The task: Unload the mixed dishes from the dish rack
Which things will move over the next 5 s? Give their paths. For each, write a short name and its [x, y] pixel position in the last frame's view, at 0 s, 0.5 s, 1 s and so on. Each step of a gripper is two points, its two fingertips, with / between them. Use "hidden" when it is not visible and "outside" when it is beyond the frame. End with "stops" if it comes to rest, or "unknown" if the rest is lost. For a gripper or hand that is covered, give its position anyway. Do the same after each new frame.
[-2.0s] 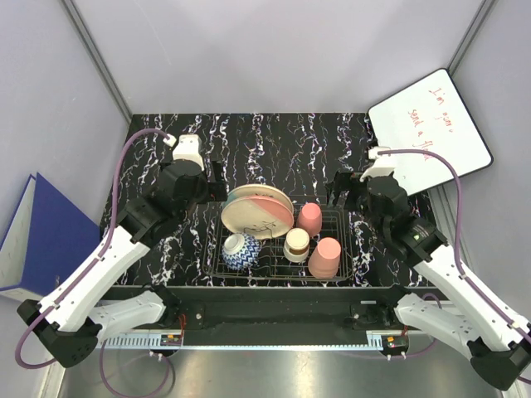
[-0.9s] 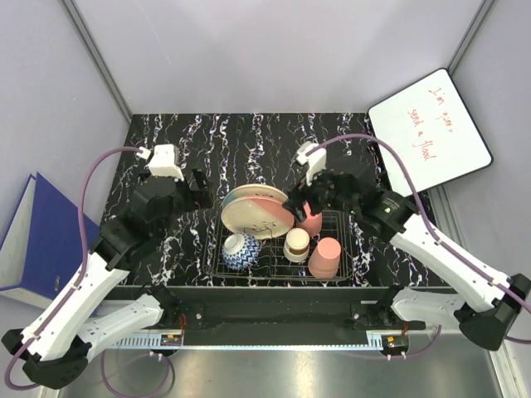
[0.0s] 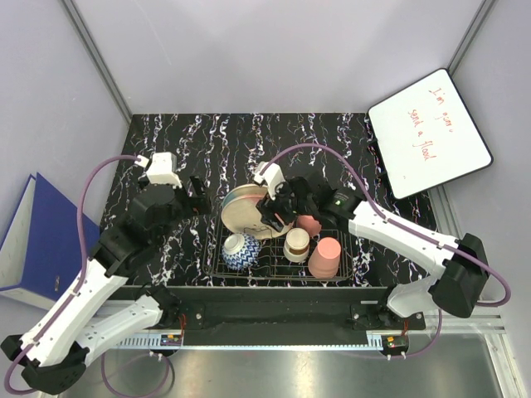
pink and cream plate: [257, 217] [257, 217] [257, 217] [257, 218] [257, 218] [258, 218] [263, 217] [266, 209] [275, 175] [287, 157] [288, 134]
robot's left gripper: [177, 191]/[209, 189] [177, 194]/[209, 192] [177, 196]/[209, 194] [177, 197]/[209, 195] [177, 198]/[210, 196] [178, 198]/[210, 195] [179, 198]/[211, 195] [180, 197]/[212, 195] [182, 194]/[214, 191] [183, 176]/[213, 171] [218, 144]/[237, 144]
robot's right gripper: [263, 220]/[273, 203] [262, 209]/[273, 191] [261, 211]/[271, 193] [261, 210]/[268, 198] [262, 206]/[265, 202] [265, 207]/[267, 203] [270, 203]/[271, 200] [271, 197]/[272, 194] [283, 155]/[285, 152] [309, 138]/[312, 136] [319, 124]/[320, 125]

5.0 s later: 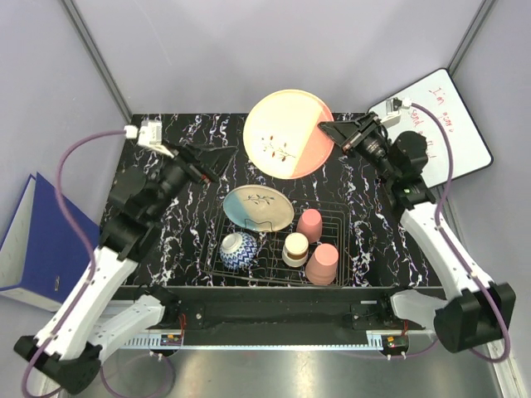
pink and cream plate: [289, 134] [281, 132] [275, 136] [251, 130] [209, 126] [171, 137] [164, 151] [164, 148] [166, 148] [169, 152] [171, 154]
robot's left gripper: [215, 145]/[235, 146] [244, 140]/[253, 139] [251, 140]/[252, 140] [246, 145]/[247, 144] [177, 126]/[177, 124] [160, 152]/[160, 150] [147, 160]/[147, 157] [148, 153]/[148, 150] [154, 162]/[155, 153] [159, 175]/[161, 160] [160, 175]/[162, 157]
robot's right gripper: [320, 124]/[321, 126] [313, 120]/[312, 121] [310, 125]/[310, 126] [307, 126]/[308, 135] [327, 130]/[332, 137] [334, 167]/[346, 171] [329, 179]/[343, 185] [326, 181]/[341, 188] [326, 182]/[339, 190] [327, 185]/[339, 192] [326, 188]/[338, 194]

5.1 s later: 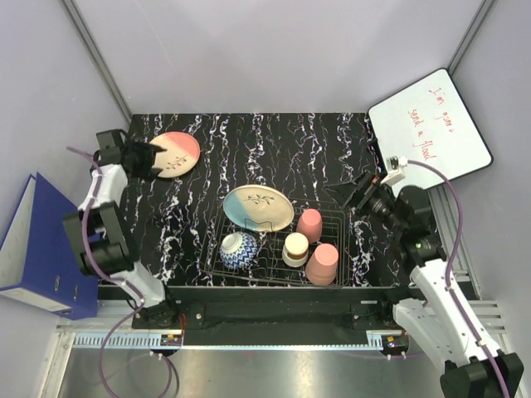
blue and cream plate: [259, 208] [259, 208] [259, 208] [258, 208] [260, 203] [270, 193] [272, 184] [291, 142] [283, 142] [267, 156] [263, 163]
robot's left gripper: [162, 168]/[165, 151] [196, 158]/[207, 146] [194, 186]/[208, 176] [196, 196]/[210, 187] [197, 197]/[212, 188] [199, 195]/[214, 185] [200, 192]/[215, 183] [209, 175]/[224, 166] [236, 158]/[238, 149] [241, 151]/[242, 145] [244, 151]/[244, 150]
robot's right gripper: [325, 187]/[338, 193] [292, 193]/[316, 181] [276, 198]/[294, 181] [264, 194]/[268, 190] [266, 195]/[270, 190] [273, 175]/[276, 172] [278, 164]/[280, 162] [324, 128]/[326, 129] [311, 127]/[311, 129] [292, 140]/[292, 142] [287, 143]/[288, 147]

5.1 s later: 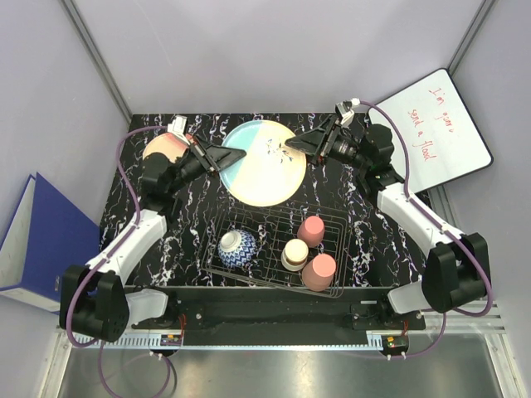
blue and cream plate: [263, 163] [226, 144] [176, 164] [170, 195] [163, 210] [163, 202] [165, 206] [170, 214] stops
robot's left gripper: [244, 151]/[244, 150] [207, 139]/[207, 137] [158, 166]/[158, 163] [152, 206]/[153, 203] [145, 215]/[146, 212] [146, 206]/[147, 202] [147, 223]/[149, 212] [150, 239]/[154, 220] [148, 235]/[153, 213] [158, 186]/[171, 166] [192, 188]/[217, 182]
robot's right gripper: [287, 142]/[288, 149] [294, 142]/[303, 149] [310, 164]/[323, 167] [307, 183]/[318, 188] [306, 184]/[317, 189] [305, 186]/[316, 192] [305, 189]/[316, 195] [305, 190]/[315, 196] [303, 190]/[313, 197] [313, 183]/[330, 190] [344, 209]/[369, 220]

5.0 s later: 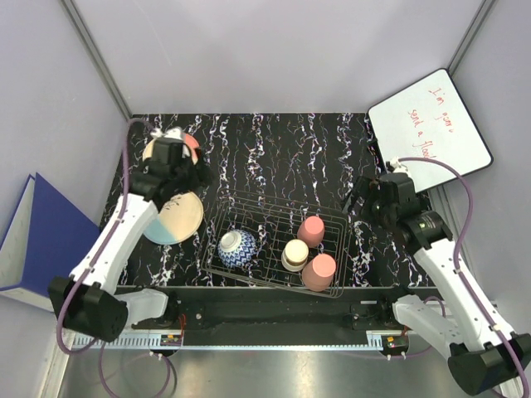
wire dish rack: [278, 244] [278, 244] [278, 244] [273, 238] [273, 238] [279, 238] [283, 230] stops
large pink cup: [319, 272] [319, 272] [319, 272] [313, 268] [313, 268] [320, 266] [327, 252] [330, 246] stops
small pink cup: [311, 231] [311, 231] [311, 231] [307, 228] [307, 228] [312, 227] [314, 217] stops
cream and brown cup: [295, 255] [295, 255] [295, 255] [290, 251] [290, 251] [296, 250] [302, 241] [304, 237] stops
blue and white patterned bowl: [237, 248] [237, 248] [237, 248] [232, 241] [232, 241] [238, 243] [244, 241] stops
robot's left gripper: [188, 185]/[212, 177] [201, 192]/[226, 190] [202, 198]/[227, 197] [202, 205]/[227, 204] [202, 210]/[223, 208] [214, 217]/[214, 217] [217, 217]/[217, 217] [218, 215]/[222, 214] [215, 208]/[237, 204] [202, 183]/[232, 179] [236, 188]/[265, 193]
robot's right gripper: [342, 204]/[368, 214] [335, 231]/[360, 241] [339, 237]/[347, 241] [341, 238]/[341, 238] [342, 237]/[342, 237] [348, 236]/[348, 236] [351, 223]/[351, 223] [350, 214]/[353, 215] [339, 189]/[358, 196] [327, 196]/[353, 200] [338, 215]/[364, 221]

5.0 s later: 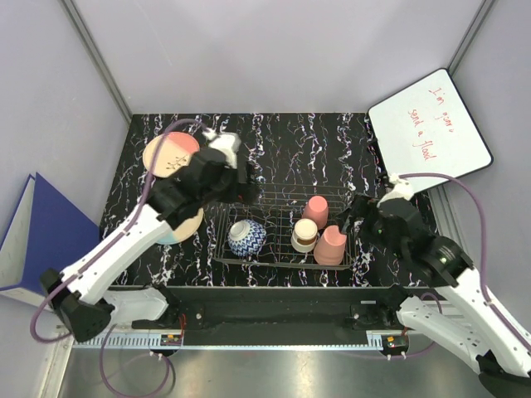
large pink cup: [330, 245] [330, 245] [330, 245] [330, 245] [330, 245] [329, 234] [295, 173] [280, 153] [279, 153] [286, 155] [339, 107]
robot's left gripper: [230, 186]/[259, 190] [297, 208]/[325, 223] [312, 227]/[339, 245] [321, 229]/[347, 246] [324, 232]/[342, 245] [321, 221]/[340, 234] [292, 167]/[313, 177] [262, 143]/[259, 137] [266, 148]/[259, 144] [271, 153]/[266, 149] [224, 137]/[232, 126]
robot's right gripper: [336, 217]/[362, 222] [356, 197]/[383, 206] [366, 193]/[393, 203] [364, 196]/[391, 205] [364, 197]/[390, 207] [367, 193]/[392, 203] [370, 183]/[392, 193] [331, 181]/[345, 178] [303, 169]/[315, 163] [288, 159]/[296, 156] [322, 113]/[322, 113]

